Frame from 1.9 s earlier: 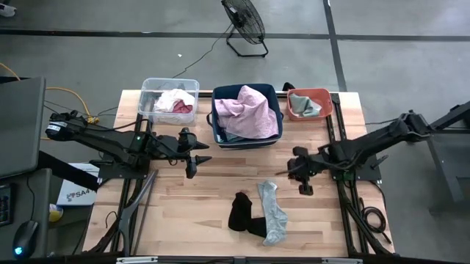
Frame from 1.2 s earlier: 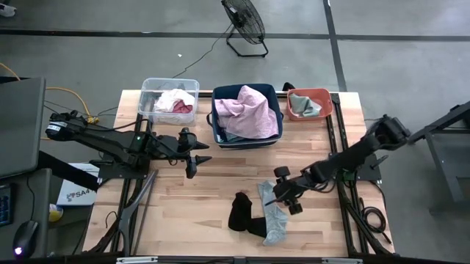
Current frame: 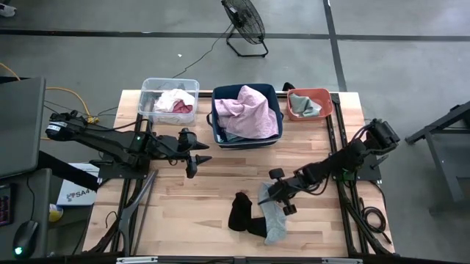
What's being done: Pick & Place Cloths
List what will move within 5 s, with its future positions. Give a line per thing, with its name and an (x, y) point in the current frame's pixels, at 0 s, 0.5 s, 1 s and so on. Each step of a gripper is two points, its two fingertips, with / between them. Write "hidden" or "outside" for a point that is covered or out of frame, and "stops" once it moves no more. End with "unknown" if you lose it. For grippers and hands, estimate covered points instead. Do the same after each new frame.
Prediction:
light grey sock: (273, 213) (278, 202) (283, 169) (288, 137) (319, 106) (328, 92) (314, 92) (307, 97) (305, 102) stops
robot's right gripper: (273, 197)/(273, 196) (279, 186)/(279, 186) (284, 164)/(284, 164) (296, 133)/(296, 133) (327, 99)/(327, 99) (333, 86)/(333, 86) (316, 85)/(316, 85) (311, 98)/(311, 98) (309, 108)/(309, 108) (308, 108)/(310, 108) (305, 105)/(313, 106)

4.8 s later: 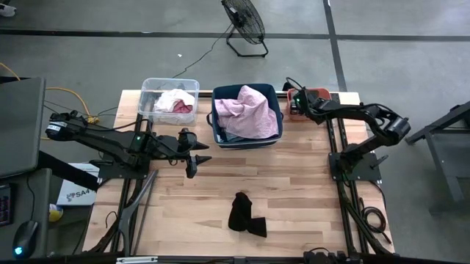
black sock: (245, 217) (245, 217) (245, 217) (245, 217) (245, 217) (245, 217) (245, 217) (245, 217) (245, 218) (246, 217) (262, 181)
robot's left gripper: (209, 148)/(212, 157) (209, 148)/(212, 157) (209, 148)/(211, 157) (218, 154)/(218, 164) (231, 173)/(229, 183) (241, 186)/(236, 196) (246, 195)/(240, 204) (245, 200)/(239, 208) (244, 202)/(240, 207) (244, 203)/(244, 203) (256, 176)/(256, 177)
robot's right gripper: (305, 106)/(312, 107) (305, 102)/(314, 102) (299, 105)/(308, 104) (292, 118)/(300, 113) (290, 129)/(297, 122) (288, 139)/(294, 130) (287, 143)/(293, 134) (287, 143)/(292, 134) (286, 144)/(292, 135) (285, 146)/(290, 137) (282, 159)/(286, 148)

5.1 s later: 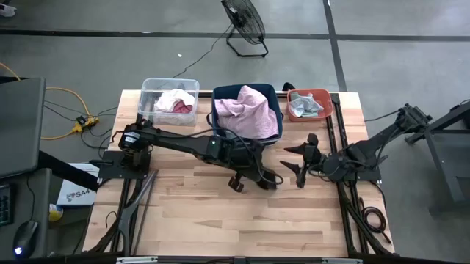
black sock: (264, 176) (266, 170) (268, 164) (269, 159) (274, 149) (283, 132) (297, 101) (304, 87) (308, 80) (307, 91) (306, 100)
robot's left gripper: (258, 172)/(258, 172) (265, 150)/(265, 150) (265, 146)/(265, 146) (267, 148)/(267, 148) (267, 146)/(266, 149) (241, 125)/(241, 138) (221, 130)/(224, 142) (221, 134)/(225, 146) (219, 145)/(223, 157) (218, 153)/(221, 164) (220, 153)/(223, 165)
robot's right gripper: (281, 160)/(285, 149) (270, 167)/(275, 156) (262, 162)/(268, 152) (262, 155)/(267, 148) (265, 153)/(265, 153) (283, 132)/(283, 132) (299, 105)/(299, 105) (308, 95)/(308, 95) (306, 78)/(306, 78) (314, 87)/(314, 87) (311, 100)/(311, 100)

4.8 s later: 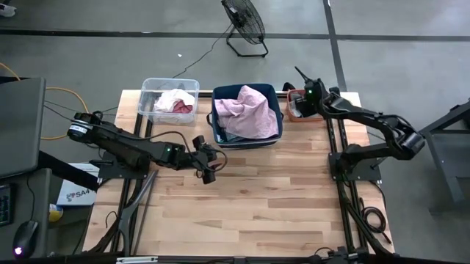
robot's right gripper: (311, 94)/(312, 94) (306, 105)/(307, 105) (305, 104)/(307, 103) (304, 103)/(314, 102) (302, 108)/(309, 107) (311, 109)/(311, 109) (307, 110)/(308, 110) (309, 107)/(309, 107) (307, 97)/(308, 97) (306, 94)/(306, 94) (302, 103)/(302, 103)

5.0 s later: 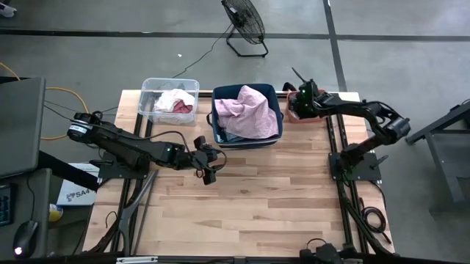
robot's left gripper: (220, 154)/(223, 165) (219, 152)/(222, 163) (218, 149)/(221, 161) (218, 150)/(221, 162) (210, 146)/(212, 158) (196, 147)/(197, 158) (192, 146)/(193, 158) (193, 144)/(194, 156) (192, 145)/(193, 156) (191, 144)/(191, 156) (192, 153)/(189, 165)
robot's right gripper: (302, 103)/(302, 103) (304, 99)/(304, 99) (298, 105)/(298, 105) (285, 128)/(285, 128) (277, 163)/(277, 163) (281, 170)/(281, 170) (282, 172)/(282, 172) (288, 168)/(288, 168) (291, 167)/(291, 167) (293, 163)/(293, 163) (293, 164)/(293, 163)

